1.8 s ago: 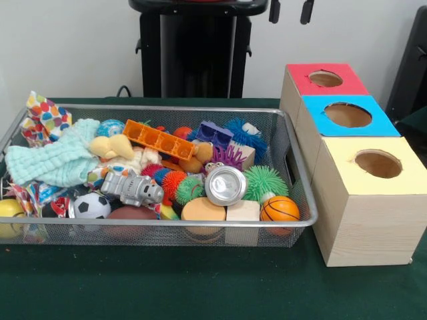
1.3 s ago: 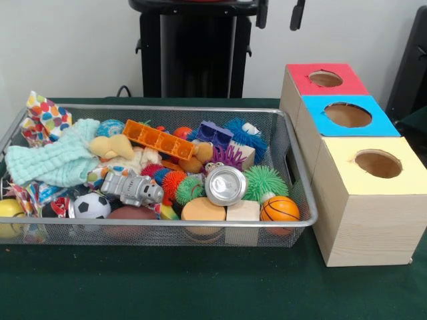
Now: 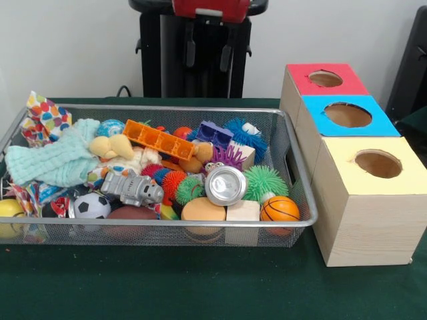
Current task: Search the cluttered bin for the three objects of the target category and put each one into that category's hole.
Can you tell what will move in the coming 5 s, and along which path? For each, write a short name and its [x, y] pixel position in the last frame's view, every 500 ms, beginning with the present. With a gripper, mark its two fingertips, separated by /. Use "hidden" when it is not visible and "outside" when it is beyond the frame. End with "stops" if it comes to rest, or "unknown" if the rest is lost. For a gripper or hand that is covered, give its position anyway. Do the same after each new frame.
multicolored spiky caterpillar toy: [173, 183] [173, 183] [173, 183] [173, 183] [173, 183] [173, 183] [172, 183] [170, 185] [169, 187] [174, 182] [179, 176]
crushed aluminum can: [225, 185] [225, 185] [225, 185] [225, 185] [225, 185] [228, 185] [233, 186] stops
gripper: [217, 69]/[189, 66] [196, 102]/[168, 98] [177, 134]/[150, 130] [173, 156]/[147, 151] [181, 165]/[156, 161] [210, 176]/[185, 172] [203, 183]/[179, 179] [202, 192]/[179, 187] [197, 196]/[182, 192] [192, 195]/[185, 193] [205, 173]/[197, 170]

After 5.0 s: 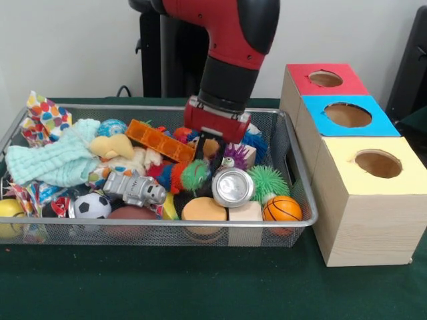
crushed clear plastic bottle: [205, 176] [212, 146] [202, 140] [172, 171] [190, 179] [211, 178] [224, 178] [233, 181] stops
multicolored spiky caterpillar toy: [179, 176] [189, 141] [180, 136] [156, 161] [174, 171] [192, 173] stops
crushed aluminum can: [233, 187] [237, 187] [223, 182] [225, 183] [237, 180] [251, 176] [262, 170] [268, 165] [270, 159] stops
silver toy robot: [135, 189] [143, 191] [143, 191] [143, 193] [150, 194] [155, 195] stops
purple rubber monster toy: [228, 167] [229, 162] [213, 171] [213, 171] [218, 175] [224, 178] stops
crumpled polka-dot wrapper: [108, 180] [111, 181] [111, 181] [111, 183] [115, 184] stops
gripper: [205, 173]/[197, 170] [219, 129]/[214, 127] [204, 123]/[202, 122] [170, 156]/[167, 155] [190, 165]/[188, 165] [228, 168]/[226, 169] [236, 158]/[228, 159] [259, 147]/[235, 151] [284, 132]/[260, 137] [280, 121]/[256, 121] [275, 113]/[251, 110]

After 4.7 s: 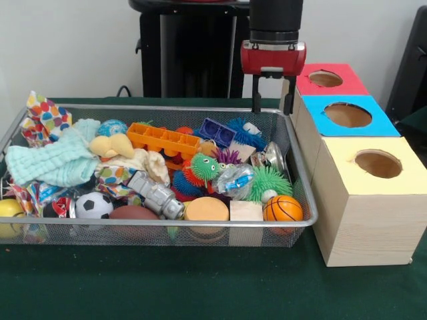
crushed clear plastic bottle: [234, 181] [234, 181] [234, 181] [234, 181] [234, 181] [234, 182] [232, 183] [229, 185] stops
gripper: [281, 113]/[257, 112] [262, 118]/[238, 113] [247, 132]/[222, 125] [241, 151]/[216, 143] [245, 164]/[220, 158] [264, 172]/[238, 167] [270, 184]/[244, 178] [261, 194]/[236, 186] [255, 188]/[230, 179] [253, 183]/[228, 173] [239, 189]/[216, 178]

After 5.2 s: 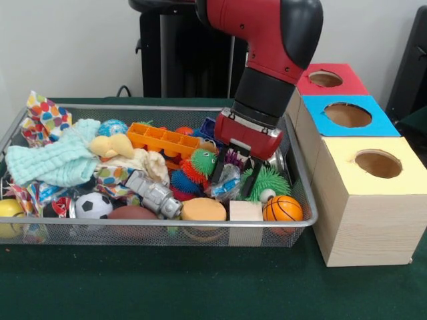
crushed clear plastic bottle: [225, 183] [228, 187] [229, 182] [227, 167] [244, 138] [261, 146] [290, 123] [321, 91] [332, 83] [340, 87] [347, 97]
gripper: [236, 192]/[214, 182] [239, 195]/[217, 184] [235, 191]/[223, 185] [233, 171]/[221, 164] [250, 134]/[238, 127] [266, 151]/[254, 146] [288, 133]/[275, 128] [331, 91]/[318, 86] [338, 86]/[326, 80] [347, 88]/[335, 82] [352, 99]/[339, 93]

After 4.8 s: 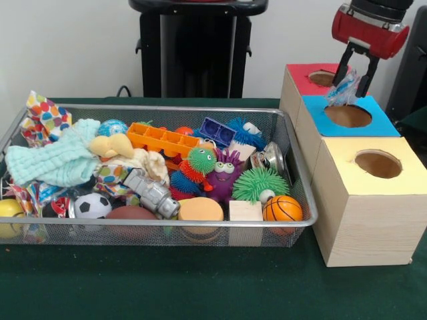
crushed clear plastic bottle: [344, 89] [350, 105] [353, 110] [356, 111] [359, 112] hidden hidden hidden hidden hidden hidden
gripper: [349, 91]/[337, 86] [356, 106]/[343, 100] [361, 114]/[345, 107] [366, 115]/[343, 106] [385, 109]/[361, 99] [397, 90]/[373, 80] [396, 88]/[372, 78] [353, 93]/[330, 81] [283, 93]/[261, 81] [252, 95]/[229, 83] [206, 117]/[183, 104]

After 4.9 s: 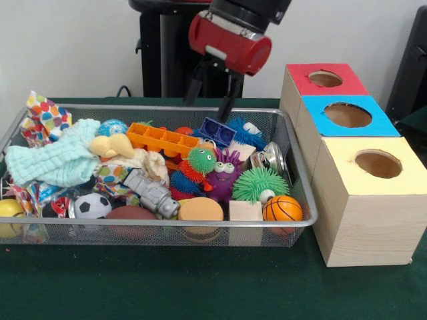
gripper: [216, 113]/[193, 100] [179, 127]/[156, 114] [159, 141]/[136, 129] [128, 156]/[106, 145] [110, 164]/[88, 154] [109, 176]/[87, 167] [110, 187]/[88, 178] [114, 203]/[90, 195] [111, 205]/[88, 197] [116, 203]/[94, 194] [116, 203]/[94, 193]

